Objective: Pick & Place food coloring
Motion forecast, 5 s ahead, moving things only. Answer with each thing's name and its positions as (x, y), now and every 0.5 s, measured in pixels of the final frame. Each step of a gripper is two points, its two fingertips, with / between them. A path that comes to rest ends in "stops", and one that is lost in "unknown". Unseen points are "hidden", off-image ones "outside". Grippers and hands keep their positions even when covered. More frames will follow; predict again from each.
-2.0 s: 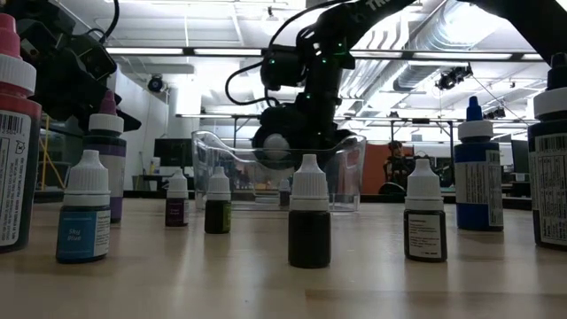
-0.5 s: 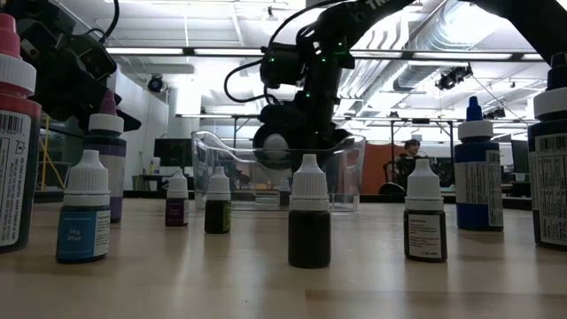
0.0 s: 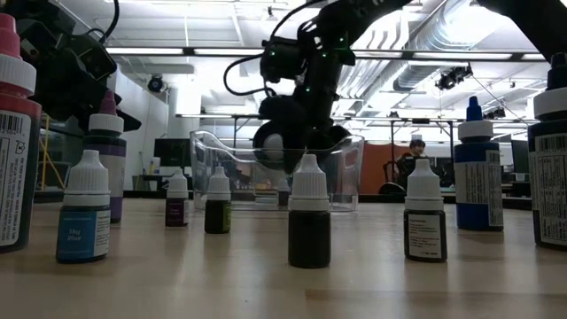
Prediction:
robot's right gripper: (288, 173)/(304, 177) (300, 143)/(314, 147) (306, 52)/(312, 62) (334, 23)/(333, 40) (377, 28)/(364, 55) outside/(329, 27) (299, 94)/(338, 119) (302, 138)/(341, 151) (294, 171)/(336, 181) (290, 186)/(332, 194) (289, 190)/(328, 198)

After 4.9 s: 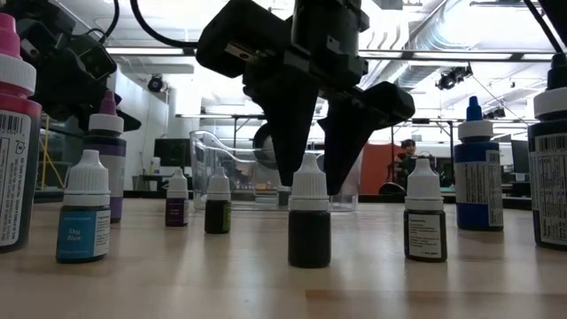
small purple food coloring bottle: hidden hidden hidden hidden (307, 162) (291, 107) (287, 93) (297, 130) (302, 167) hidden hidden
robot's right gripper: (292, 186)/(330, 194) (290, 206)/(325, 212) (292, 207)/(318, 211) (297, 208)/(310, 210) (296, 194)/(308, 197) (277, 102)/(287, 108) (272, 71)/(279, 76) (300, 127)/(307, 129) (298, 170)/(306, 170) (302, 182)/(310, 182) (303, 188)/(312, 188)

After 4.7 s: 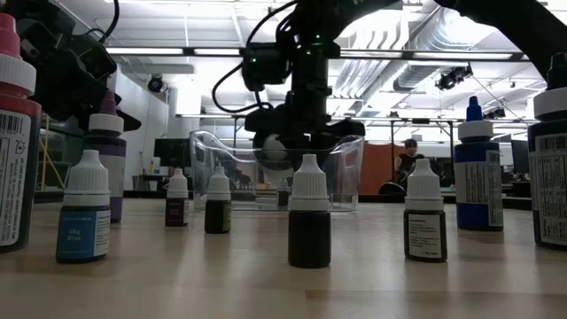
robot's right gripper: (303, 183)/(312, 183) (301, 189)/(309, 189) (299, 188)/(308, 189) (295, 188)/(310, 189) (292, 188)/(313, 189) (287, 171)/(308, 174) (292, 127)/(311, 133) (315, 82)/(328, 93) (370, 28)/(362, 50) (448, 6)/(404, 44) (481, 118)/(416, 136)

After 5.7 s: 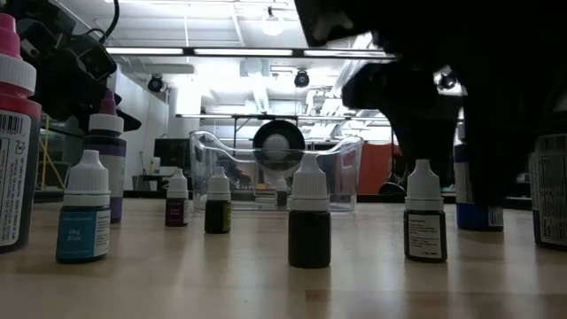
small white-labeled food coloring bottle: (424, 213) (424, 213) (424, 213) (408, 186) (367, 118) (326, 51) (291, 29) (264, 77) (260, 139) (272, 179) (279, 188)
robot's right gripper: (482, 204)/(429, 201) (449, 217)/(402, 212) (442, 217)/(398, 211) (437, 216)/(406, 213) (436, 214)/(422, 213) (374, 80)/(367, 88) outside/(279, 6) (257, 72)/(261, 75) (249, 143)/(254, 145) (271, 177)/(278, 178) (277, 184)/(283, 184)

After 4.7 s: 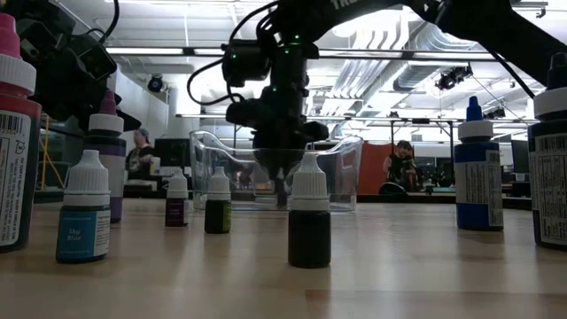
robot's right gripper: (275, 179)/(281, 179) (277, 192)/(283, 192) (274, 191)/(282, 191) (270, 191)/(285, 191) (272, 162)/(287, 164) (272, 104)/(282, 111) (262, 30)/(267, 47) (314, 31)/(311, 54) (330, 56)/(306, 82) (352, 99)/(317, 120) (346, 152)/(312, 165)

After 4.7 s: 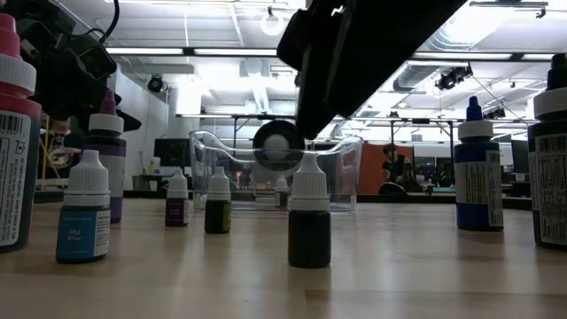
small black food coloring bottle: (309, 214) (309, 214) (309, 214) (309, 214) (309, 214) (309, 214) (303, 203) (225, 60) (213, 23) (256, 90) (276, 151)
robot's right gripper: (339, 113)/(307, 134) (333, 158)/(306, 170) (323, 185)/(299, 191) (318, 193)/(296, 197) (319, 194)/(301, 197) (317, 194)/(304, 196) (310, 190)/(303, 192) (221, 1)/(222, 9) outside/(209, 5) (270, 82)/(274, 82) (270, 147)/(275, 148)

